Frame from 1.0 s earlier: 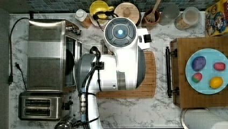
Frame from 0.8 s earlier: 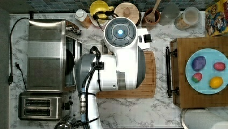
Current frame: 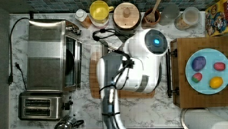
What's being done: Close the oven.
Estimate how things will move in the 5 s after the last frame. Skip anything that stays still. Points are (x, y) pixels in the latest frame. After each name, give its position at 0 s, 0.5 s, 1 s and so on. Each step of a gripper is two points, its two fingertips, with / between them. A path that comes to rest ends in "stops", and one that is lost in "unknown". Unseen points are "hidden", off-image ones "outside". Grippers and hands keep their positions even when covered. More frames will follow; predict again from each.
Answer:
toaster oven glass door: (93, 65) (93, 65) (93, 65) (93, 65) (93, 65) (93, 65) (92, 65) (92, 65) (85, 64) (76, 64) (71, 63)
gripper: (118, 58)/(114, 57) (118, 65)/(116, 64) (115, 63)/(112, 63) (116, 67)/(113, 66) (110, 72)/(108, 72) (109, 70)/(107, 70) (108, 68)/(106, 68) (107, 69)/(105, 68) (101, 67)/(99, 67) (80, 61)/(77, 61) (64, 64)/(61, 64)

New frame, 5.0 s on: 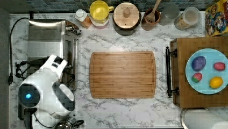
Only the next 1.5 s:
gripper: (64, 64)/(61, 64) (58, 70)/(54, 71) (62, 62)/(59, 63) (68, 59)/(65, 59)

